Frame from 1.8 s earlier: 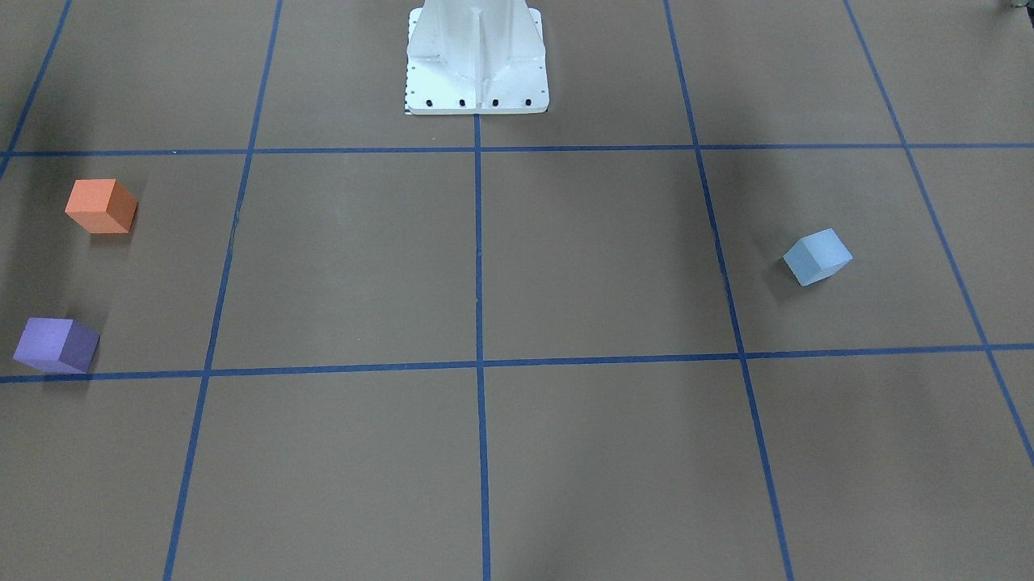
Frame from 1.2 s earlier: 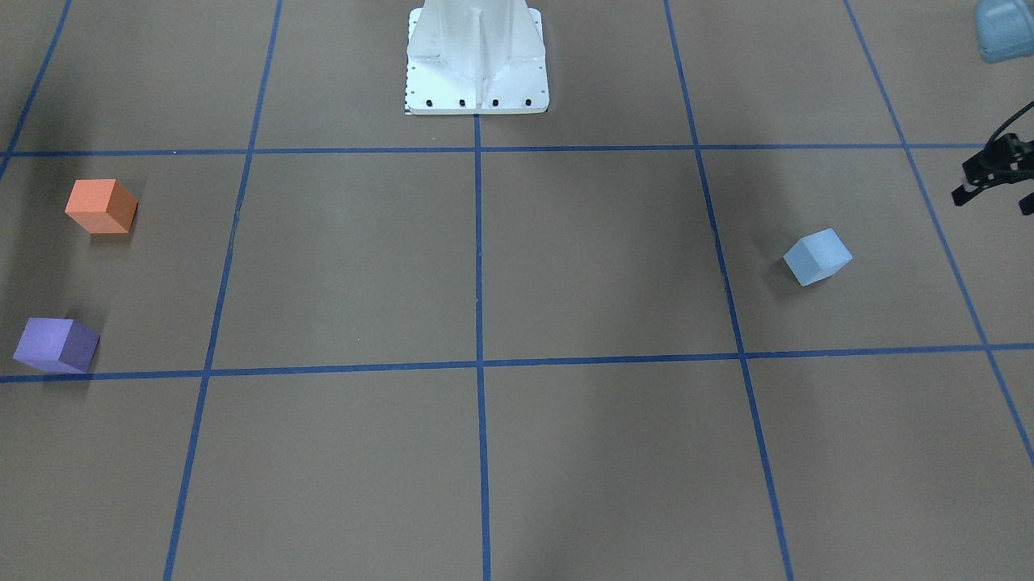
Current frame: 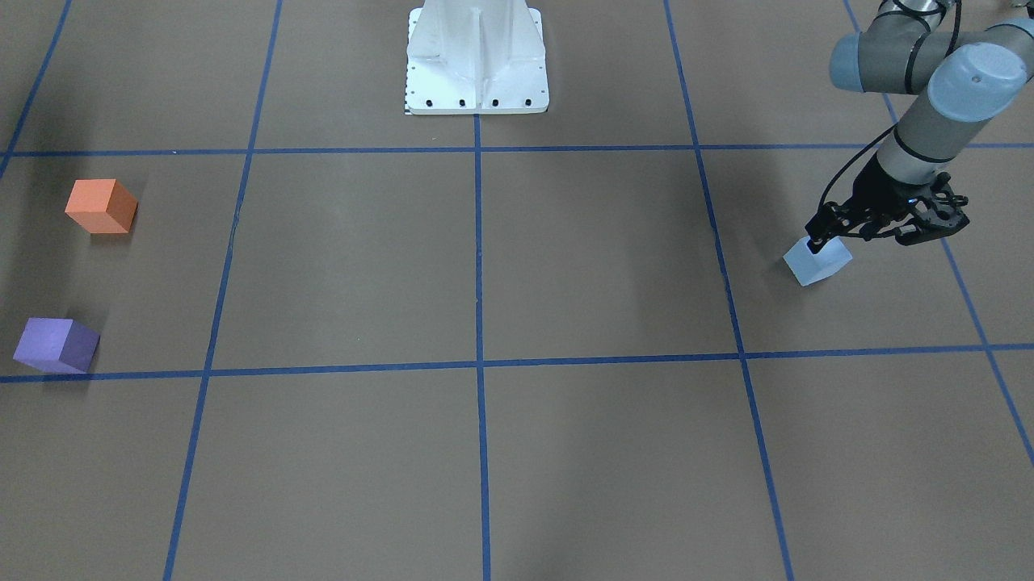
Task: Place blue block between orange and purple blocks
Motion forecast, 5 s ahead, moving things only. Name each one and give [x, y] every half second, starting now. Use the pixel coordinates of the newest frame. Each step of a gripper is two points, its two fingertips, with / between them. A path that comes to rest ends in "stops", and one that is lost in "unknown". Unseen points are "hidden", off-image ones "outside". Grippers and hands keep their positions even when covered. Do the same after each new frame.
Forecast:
light blue block: [817, 257] [818, 257] [819, 257] [808, 252] [767, 236] [655, 226] [551, 238] [485, 266] stops
robot's left gripper: [860, 239]/[811, 250] [847, 241]/[798, 251] [840, 248]/[793, 258] [831, 249]/[800, 255] [805, 225]/[770, 230] [663, 215]/[624, 215] [544, 246]/[505, 243] [505, 270]/[469, 265] [502, 269]/[468, 265] [510, 269]/[459, 263] [520, 268]/[460, 262]

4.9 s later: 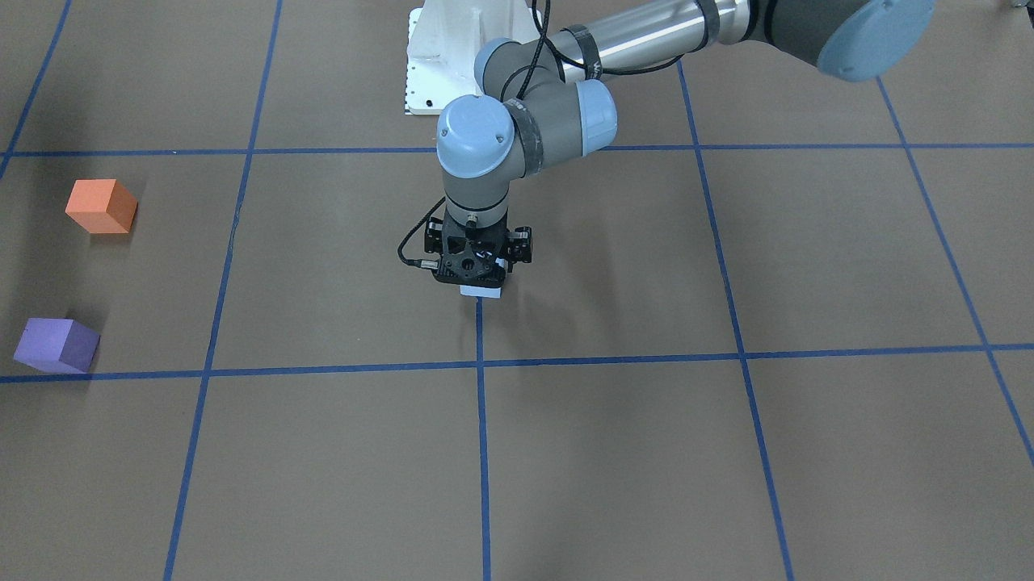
light blue block: [481, 271] [481, 271] [481, 271] [481, 271] [481, 271] [481, 271] [481, 271] [483, 271] [405, 261] [286, 245] [167, 230]
robot's left gripper: [514, 269]/[456, 263] [580, 264]/[514, 259] [774, 294]/[706, 286] [971, 298]/[896, 285] outside/[957, 279] outside/[987, 280] outside/[991, 281] outside/[991, 281] outside/[990, 281] outside/[989, 279] outside/[987, 273]
robot's right gripper: outside outside [140, 67]/[47, 83] [401, 135]/[325, 145] [506, 212]/[443, 216] [524, 253]/[466, 254] [513, 261]/[457, 261] [516, 266]/[462, 267] [514, 262]/[477, 261] [448, 210]/[405, 210] [236, 214]/[186, 218]

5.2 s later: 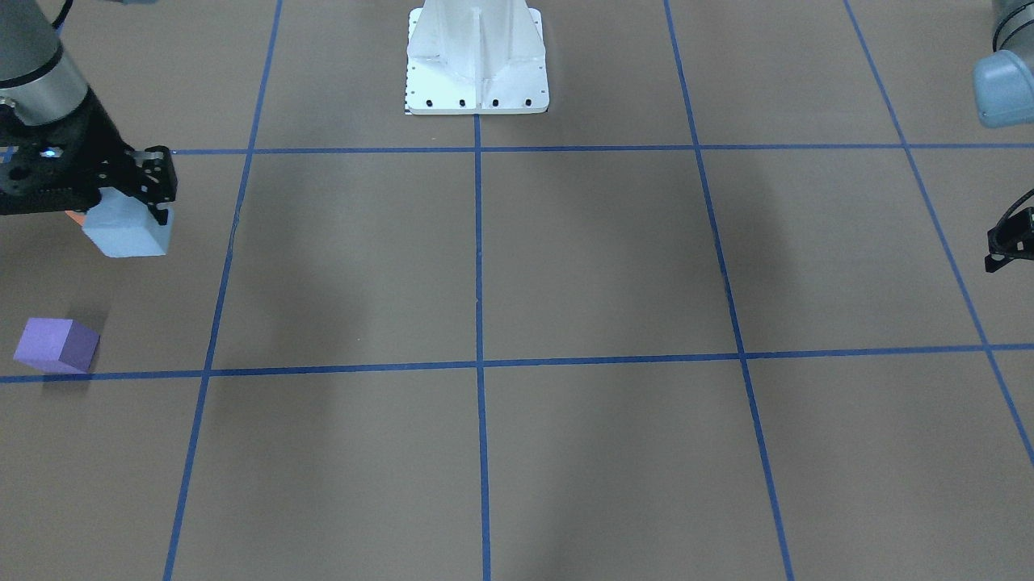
light blue block: [126, 224] [78, 246] [35, 267] [44, 278] [77, 278] stops
robot's left gripper: outside/[991, 265] outside/[1007, 248] outside/[1009, 248] outside/[1009, 249] outside/[1009, 250] outside/[1009, 251] outside/[1009, 252] outside/[1012, 251] outside/[1027, 247] outside outside
robot's right gripper: [170, 221]/[119, 225] [90, 237]/[41, 244] [77, 262]/[35, 270] [102, 278]/[63, 282] [118, 277]/[80, 280] [117, 278]/[79, 281] [123, 276]/[70, 280] [108, 260]/[46, 267] outside outside outside

